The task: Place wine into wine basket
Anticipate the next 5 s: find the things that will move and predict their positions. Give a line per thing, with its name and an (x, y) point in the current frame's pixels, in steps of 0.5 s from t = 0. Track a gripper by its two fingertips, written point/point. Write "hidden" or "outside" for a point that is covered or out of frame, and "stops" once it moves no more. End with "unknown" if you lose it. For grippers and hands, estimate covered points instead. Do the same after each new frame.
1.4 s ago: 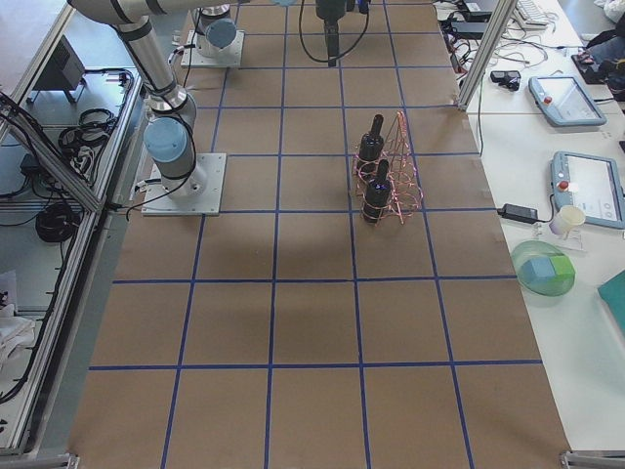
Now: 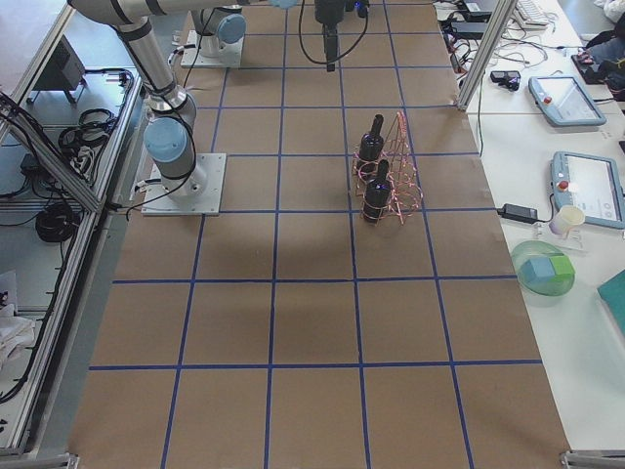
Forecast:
dark wine bottle: hidden hidden hidden hidden hidden hidden hidden (313, 26) (310, 29) (305, 34) (304, 39)
robot's left gripper: outside outside outside outside outside outside outside outside (314, 9)/(314, 13) (310, 12)/(311, 17) (310, 16)/(313, 20)

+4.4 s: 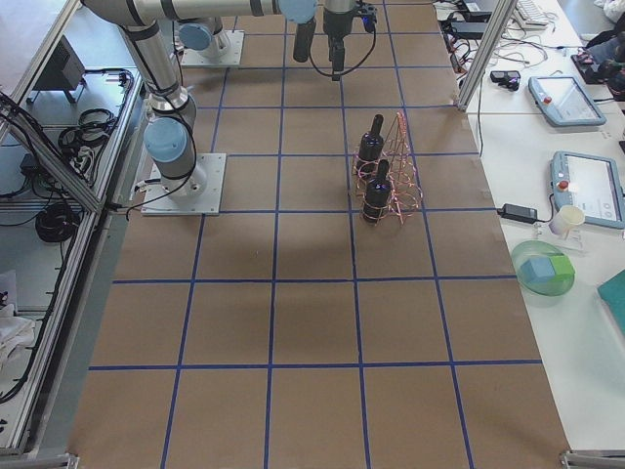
dark wine bottle: (305, 33) (304, 39) (303, 42) stops
robot's left gripper: (310, 12)/(311, 16) (310, 15)/(314, 20) (304, 23)/(308, 27) stops

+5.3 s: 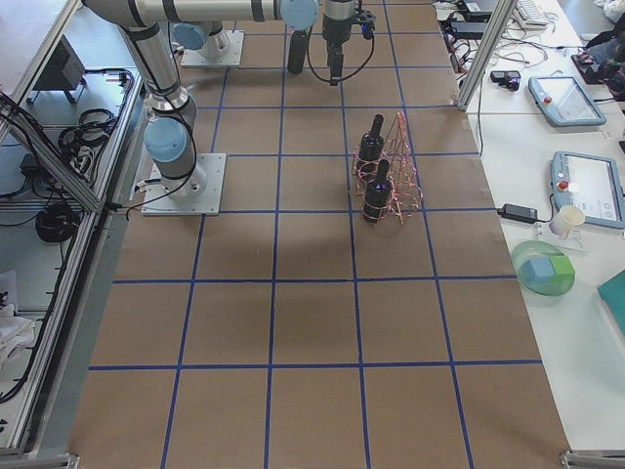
robot's left gripper: (300, 25)/(305, 29) (300, 25)/(305, 30) (297, 20)/(308, 31) (299, 9)/(311, 22) outside outside outside outside outside outside outside
robot's right gripper: (331, 68)/(334, 86) (331, 68)/(334, 86) (331, 68)/(334, 86) (331, 68)/(334, 86) (332, 69)/(334, 87) (338, 62)/(341, 79) (335, 42)/(341, 59) (322, 14)/(323, 32) (313, 3)/(312, 19) (308, 1)/(304, 16) (302, 1)/(298, 15)

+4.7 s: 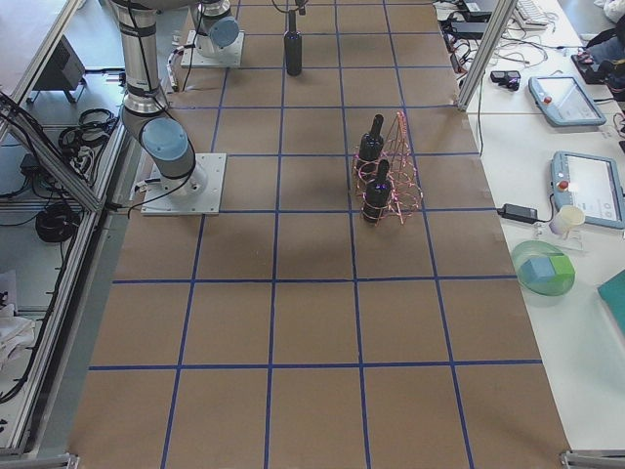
robot's right gripper: (306, 2)/(302, 16) (299, 2)/(295, 16) (297, 8)/(293, 21) (294, 12)/(290, 24) (293, 16)/(289, 27) (292, 18)/(289, 27) (290, 19)/(287, 27) (287, 25)/(287, 25) (286, 22)/(286, 23) (288, 15)/(286, 26) (293, 17)/(291, 28)

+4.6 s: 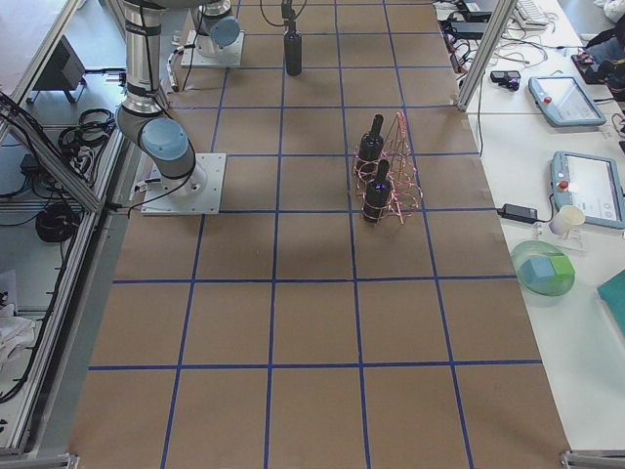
dark wine bottle: (293, 45) (293, 45) (295, 44) (301, 41) (307, 38) (315, 54) (324, 74) (333, 94) (353, 108) (372, 123) (383, 133)
robot's right gripper: (289, 15)/(287, 26) (293, 17)/(292, 28) (292, 21)/(292, 27) (295, 20)/(294, 25) (307, 12)/(306, 17) (332, 24)/(334, 29) (335, 38)/(338, 44) (332, 61)/(336, 67) (346, 79)/(351, 86) (372, 94)/(377, 101) (384, 106)/(390, 113)

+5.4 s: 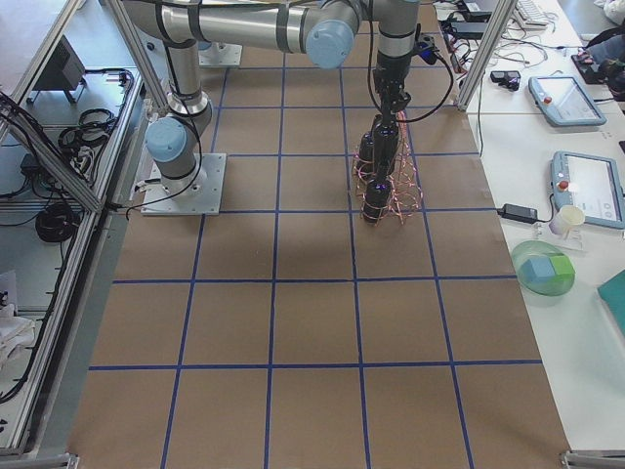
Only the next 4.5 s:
dark wine bottle: (386, 140) (382, 145) (381, 149) (381, 151) (381, 154) (381, 157) (380, 160) (379, 163) (378, 167) (377, 167)
robot's right gripper: (385, 111)/(391, 118) (382, 117)/(388, 125) (383, 121)/(388, 129) (384, 123)/(389, 131) (385, 128)/(391, 136) (385, 133)/(391, 140) (383, 135)/(389, 142) (382, 138)/(388, 146) (380, 143)/(385, 150) (377, 145)/(383, 153)

